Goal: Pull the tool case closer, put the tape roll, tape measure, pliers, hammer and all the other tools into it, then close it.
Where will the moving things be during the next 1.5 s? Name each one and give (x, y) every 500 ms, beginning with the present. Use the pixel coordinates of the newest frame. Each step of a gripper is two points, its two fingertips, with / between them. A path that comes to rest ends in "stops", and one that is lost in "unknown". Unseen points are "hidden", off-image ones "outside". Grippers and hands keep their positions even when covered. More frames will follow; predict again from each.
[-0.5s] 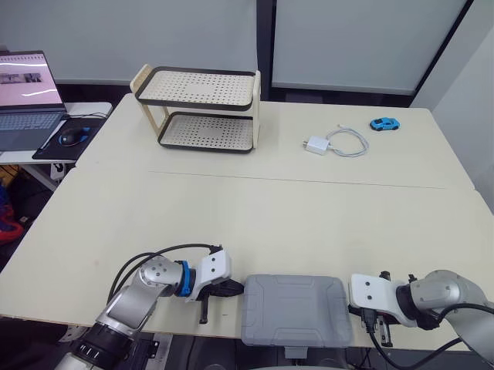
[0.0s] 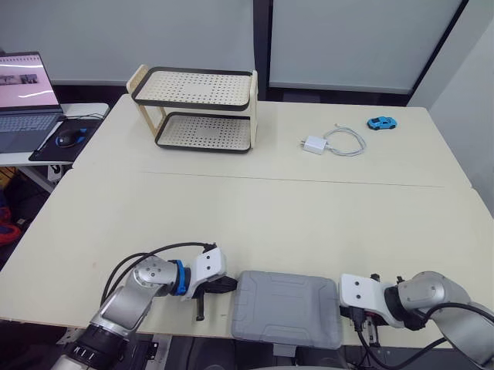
left gripper: (239, 283)/(239, 286) (235, 282)/(235, 285) (222, 279)/(222, 282) (173, 267)/(173, 270)
right gripper: (335, 308)/(335, 311) (331, 303)/(331, 306) (341, 296)/(341, 299) (381, 271)/(381, 274)

